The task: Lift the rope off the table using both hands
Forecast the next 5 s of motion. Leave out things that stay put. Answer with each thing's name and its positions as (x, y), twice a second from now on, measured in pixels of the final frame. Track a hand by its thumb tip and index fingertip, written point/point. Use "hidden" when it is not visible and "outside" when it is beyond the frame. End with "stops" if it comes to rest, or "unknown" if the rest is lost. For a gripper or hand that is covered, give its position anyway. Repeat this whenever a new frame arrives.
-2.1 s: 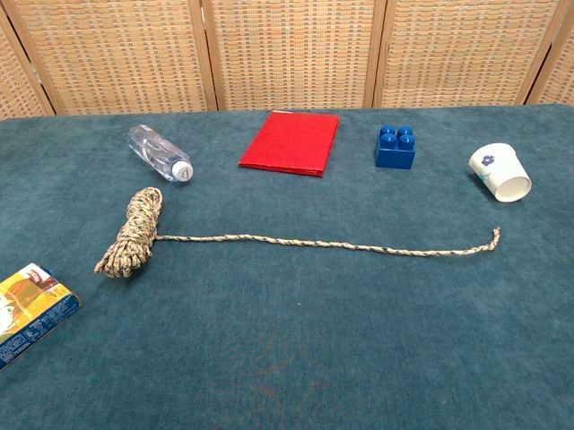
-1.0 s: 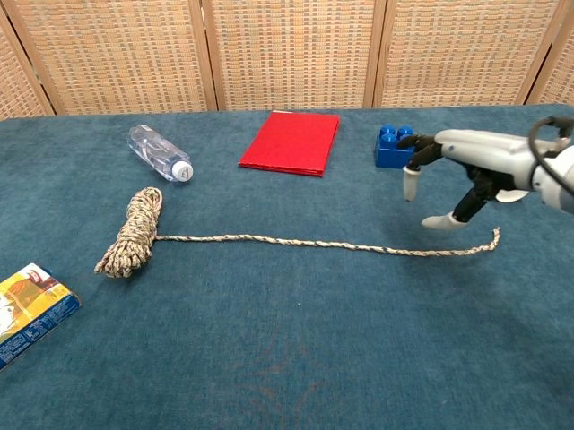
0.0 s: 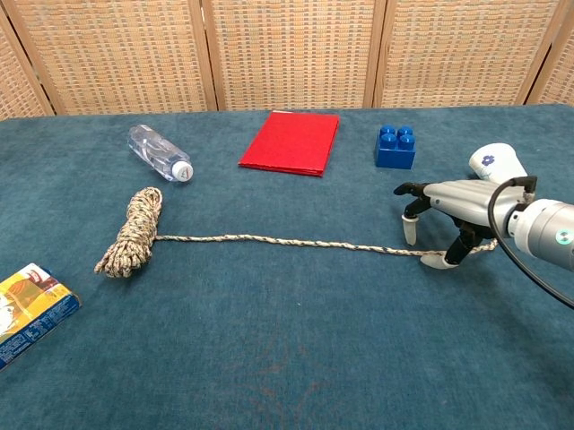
beige braided rope bundle: (215, 238) (215, 238) (215, 238) (215, 237) (219, 236) (219, 236) (218, 236) (219, 235) (220, 232) (221, 216) (232, 184)
left robot hand: outside outside outside outside outside (1, 189)/(98, 139) (70, 209)/(163, 177) (99, 224)/(181, 200) (120, 228)/(170, 210) (116, 201)/(141, 180) (126, 159)/(144, 133)
right robot hand: (422, 259)/(412, 243) (419, 259)/(415, 249) (417, 257)/(417, 252) (420, 243)/(421, 237) (433, 231)/(434, 225) (431, 229)/(432, 224) (430, 227)/(430, 221) (431, 227)/(432, 221) (434, 227)/(435, 222) (437, 220)/(438, 215) (444, 205)/(445, 199)

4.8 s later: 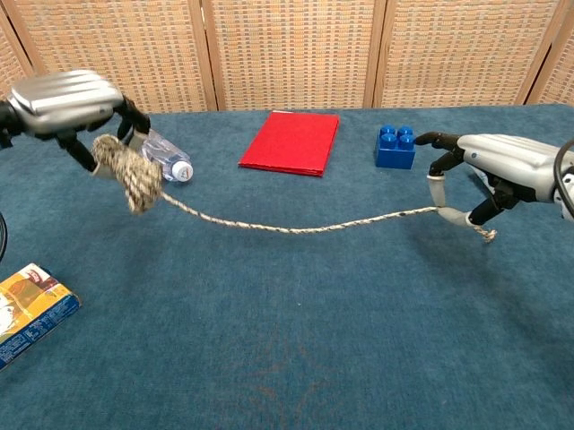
beige braided rope bundle: (224, 197) (245, 165) (276, 146) (309, 129) (326, 118) (329, 114) (321, 115) (312, 118) (318, 120) (316, 103) (321, 76)
left robot hand: (111, 175)/(133, 149) (149, 136)/(161, 108) (199, 125)/(205, 101) (243, 134)/(248, 108) (279, 140)/(284, 114) (299, 145)/(304, 119) (301, 149)/(306, 122) (296, 151)/(302, 124) (298, 152)/(307, 123) (278, 135)/(291, 103) (274, 106)/(284, 71)
right robot hand: (439, 211)/(440, 205) (451, 196)/(451, 191) (458, 151)/(459, 144) (436, 69)/(437, 60) outside outside outside outside outside outside outside

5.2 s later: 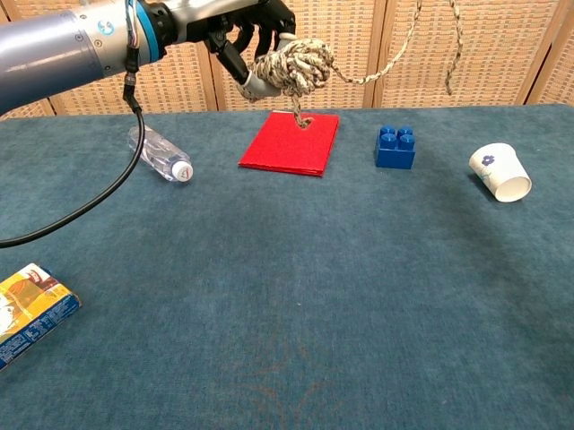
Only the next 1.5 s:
beige braided rope bundle: (325, 63) (341, 52) (351, 61) (357, 56)
left robot hand: (275, 91)/(283, 54) (292, 66)/(294, 30) (305, 57)/(302, 21) (317, 37)/(312, 4)
right robot hand: outside (439, 32)/(445, 22) (437, 85)/(440, 76) (426, 126)/(429, 117)

